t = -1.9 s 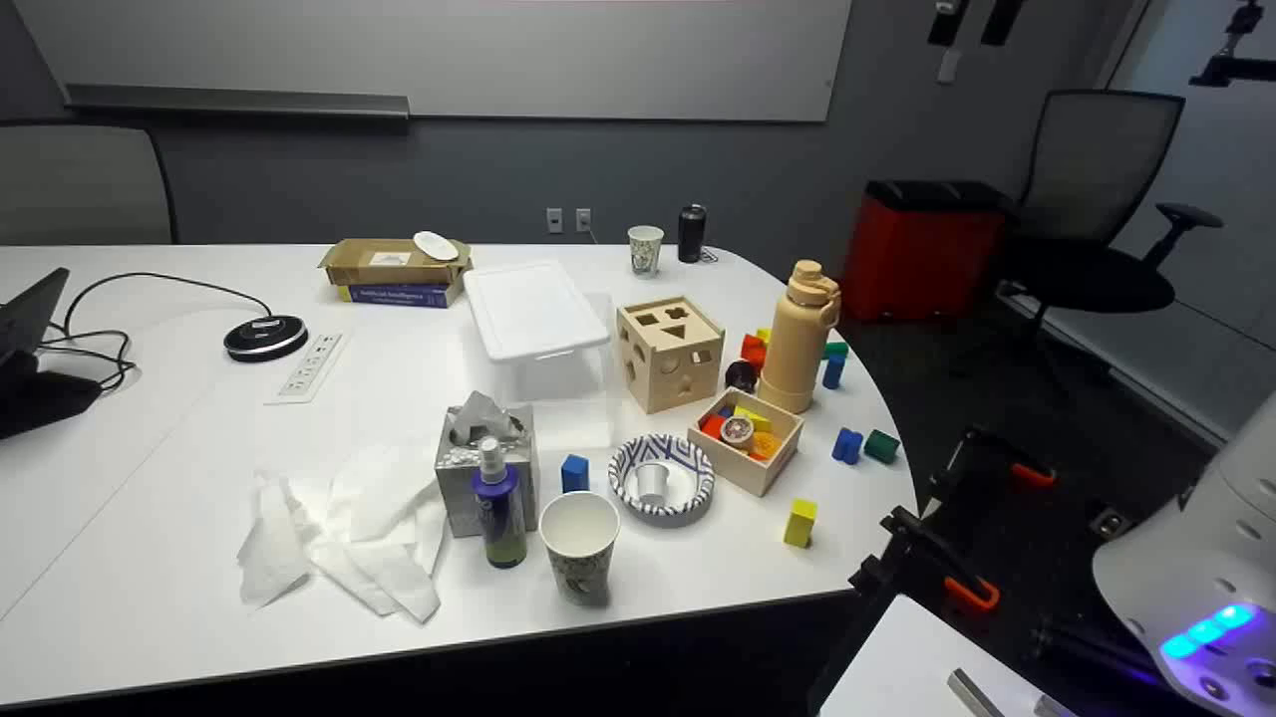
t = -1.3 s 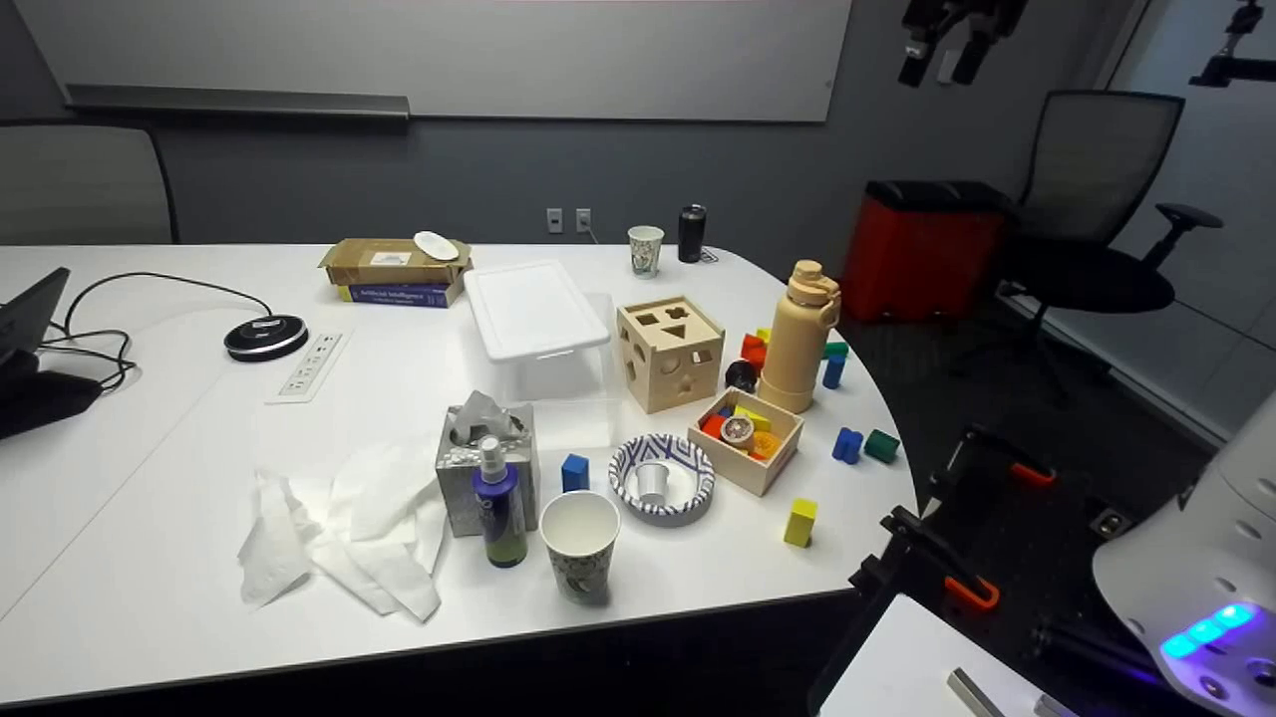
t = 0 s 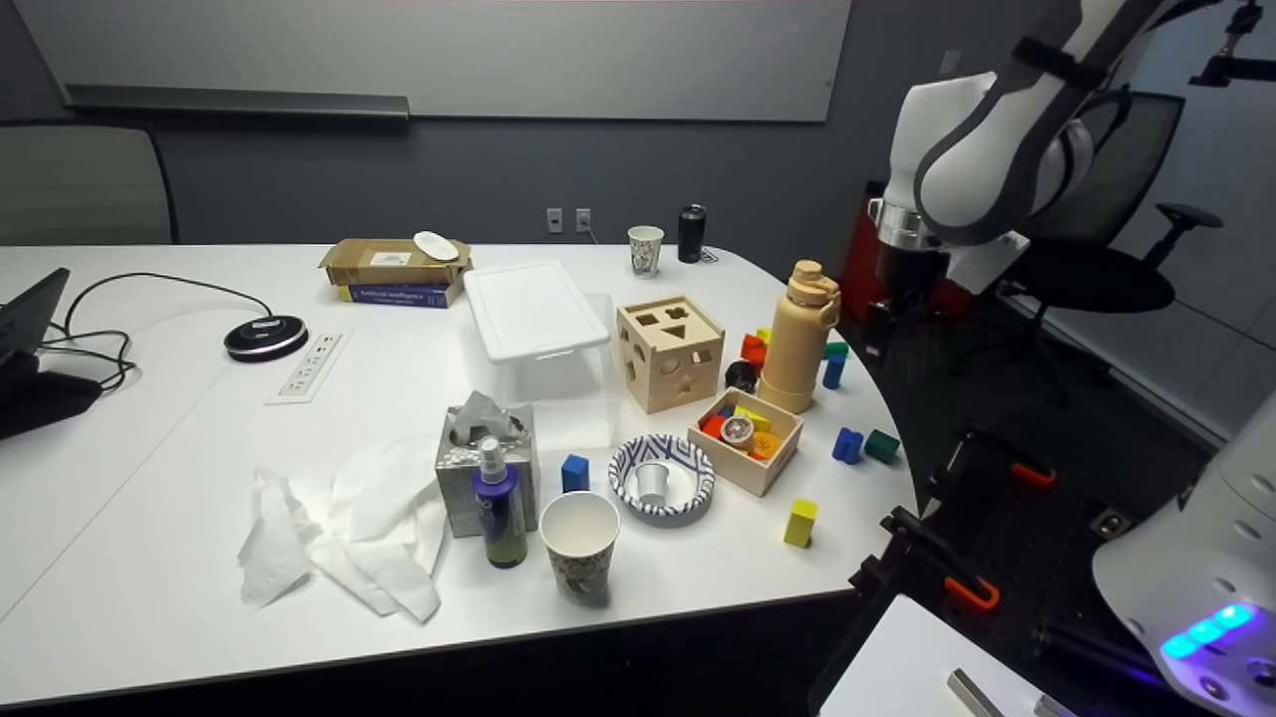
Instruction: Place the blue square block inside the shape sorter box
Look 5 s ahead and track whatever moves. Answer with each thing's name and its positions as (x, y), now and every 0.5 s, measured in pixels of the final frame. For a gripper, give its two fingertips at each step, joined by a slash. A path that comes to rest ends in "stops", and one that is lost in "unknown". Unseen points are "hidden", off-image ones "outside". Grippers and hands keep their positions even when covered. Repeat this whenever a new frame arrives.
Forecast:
blue block: (847, 446) (847, 446) (847, 446) (847, 446) (847, 446) (847, 446) (847, 445) (847, 444) (847, 438) (835, 394) (802, 313)
gripper: (904, 337)/(876, 363) (909, 355)/(888, 387) (893, 381)/(873, 415) (883, 402)/(862, 436) (870, 412)/(848, 446) (855, 410)/(834, 444) (863, 425)/(845, 455) (853, 430)/(843, 445) (852, 425)/(841, 439) (843, 389)/(831, 403) (807, 303)/(792, 315)

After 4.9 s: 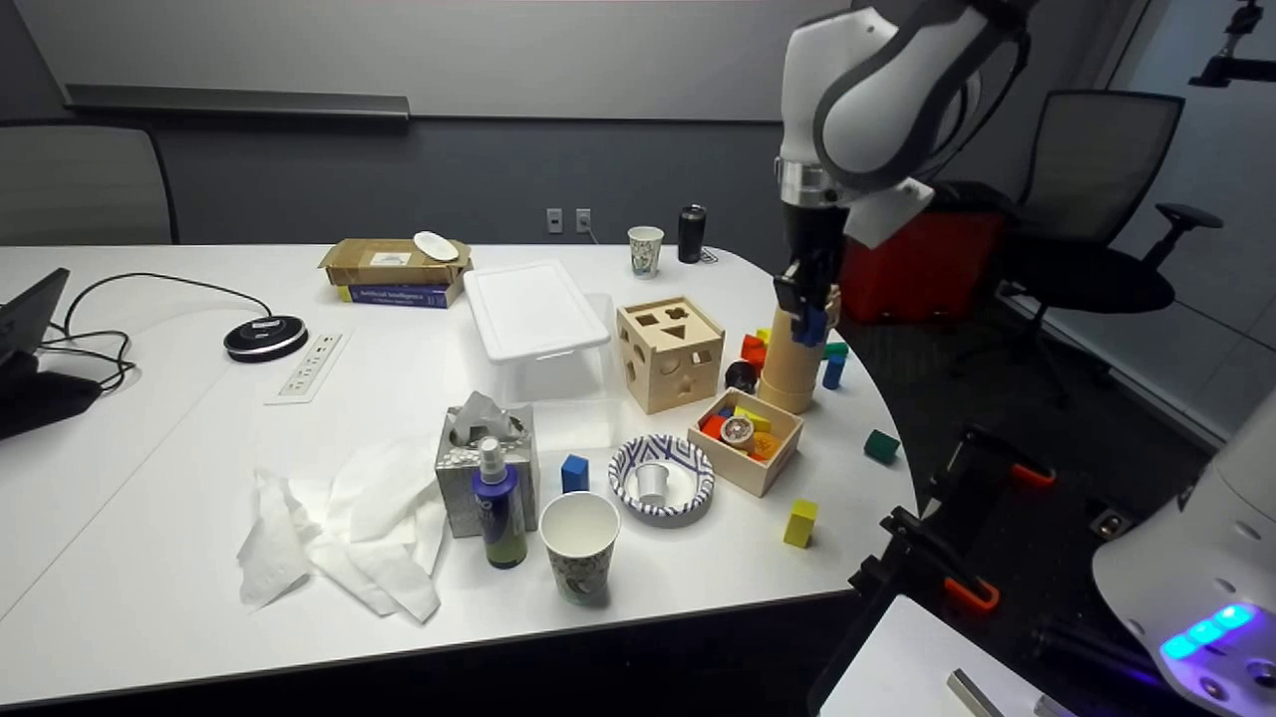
blue block: (807, 325) (768, 234) (734, 189) (710, 213) (695, 237) (695, 259) (692, 273) (682, 276) (686, 293) stops
gripper: (815, 318)/(800, 331) (762, 213)/(744, 221) (739, 171)/(720, 176) (713, 201)/(695, 206) (703, 233)/(685, 239) (705, 261)/(688, 267) (701, 271)/(685, 278) (692, 273)/(675, 279) (695, 290)/(679, 297) stops

